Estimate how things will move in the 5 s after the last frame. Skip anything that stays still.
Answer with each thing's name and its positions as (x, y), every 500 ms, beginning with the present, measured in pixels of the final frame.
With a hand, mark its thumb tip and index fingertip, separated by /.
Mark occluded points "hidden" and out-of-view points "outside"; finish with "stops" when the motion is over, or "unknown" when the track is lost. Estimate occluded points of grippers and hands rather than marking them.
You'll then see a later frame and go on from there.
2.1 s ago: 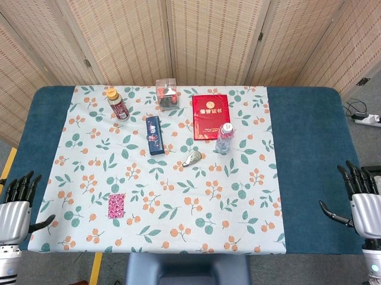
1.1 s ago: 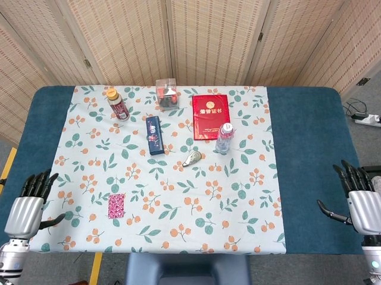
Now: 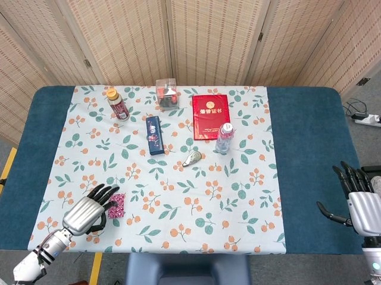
pink patterned playing card: (116, 206) (116, 206) (115, 206) (110, 206) (99, 206) stops
pink patterned playing card: hidden hidden hidden hidden (111, 205) (111, 205) (111, 205) (112, 202) (113, 202) (113, 201) (112, 197)
left robot hand: (104, 214)/(116, 203) (111, 217)/(124, 205) (110, 217)/(121, 205) (103, 217)/(113, 204) (90, 216)/(98, 204) (89, 218)/(97, 205) (102, 223)/(113, 210) (101, 211)/(111, 197) (101, 212)/(110, 197) (102, 224)/(113, 209) (103, 219)/(112, 205)

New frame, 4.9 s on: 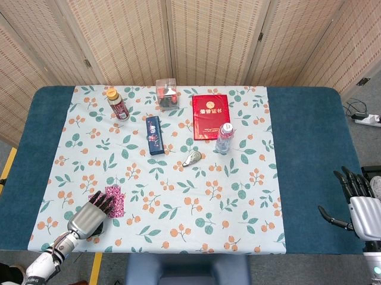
pink patterned playing card: (113, 198) (112, 191) (112, 190) (112, 190) (112, 187) (113, 185) (112, 184) (112, 184) (112, 184) (112, 183) (110, 180)
left robot hand: (103, 221)/(113, 207) (104, 212)/(112, 198) (102, 208)/(110, 194) (101, 219)/(111, 203) (101, 212)/(110, 198) (103, 207)/(110, 193) (105, 203)/(112, 187) (107, 198)/(113, 181) (107, 205)/(114, 190) (107, 199)/(113, 183) (105, 196)/(111, 179)
right robot hand: (318, 206)/(334, 171) (319, 206)/(335, 171) (321, 207)/(337, 172) (319, 206)/(335, 172) (320, 207)/(336, 172) (321, 206)/(337, 172) (322, 206)/(338, 172) (323, 207)/(339, 173) stops

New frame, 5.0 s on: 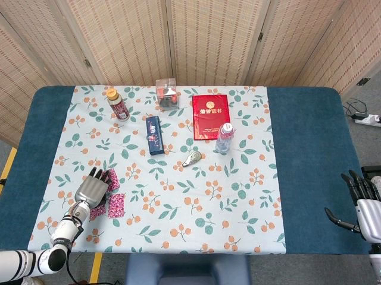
pink patterned playing card: (116, 205) (116, 205) (116, 205) (116, 205) (116, 205) (116, 205) (116, 206) (115, 207) (114, 207) (114, 208) (107, 208)
left robot hand: (105, 196)/(111, 179) (104, 195)/(109, 178) (101, 212)/(113, 186) (109, 224)/(123, 194) (112, 222)/(124, 192) (111, 220)/(122, 191) (110, 221)/(119, 192) (110, 223)/(121, 193) (112, 221)/(122, 193) (112, 221)/(121, 194) (106, 221)/(113, 195)

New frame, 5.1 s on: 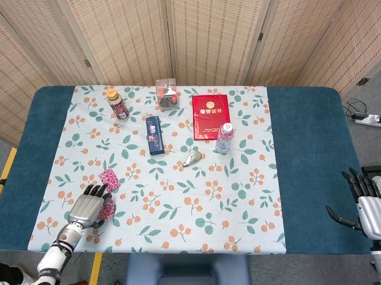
pink patterned playing card: (97, 207) (96, 207) (92, 207) stops
pink patterned playing card: (105, 208) (101, 212) (92, 207) stops
left robot hand: (104, 221)/(111, 195) (99, 226)/(107, 199) (91, 220)/(95, 192) (89, 219)/(93, 191) (89, 219)/(94, 191) (91, 217)/(97, 186) (104, 207)/(109, 175) (114, 196)/(118, 166) (112, 192)/(115, 162) (109, 193)/(111, 164) (107, 195)/(107, 168)

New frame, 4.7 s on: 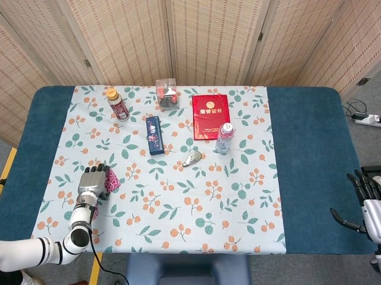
pink patterned playing card: (110, 180) (110, 180) (112, 184) (112, 185) (113, 184) (113, 184) (111, 184) (100, 192) (91, 201) (90, 205) (90, 205)
left robot hand: (108, 194)/(109, 167) (106, 196)/(105, 168) (110, 198)/(111, 171) (111, 198)/(113, 170) (112, 197)/(115, 169) (112, 197)/(114, 170) (108, 197)/(111, 170) (96, 206)/(101, 177) (87, 215)/(92, 186) (86, 220)/(91, 191) (87, 219)/(90, 189)

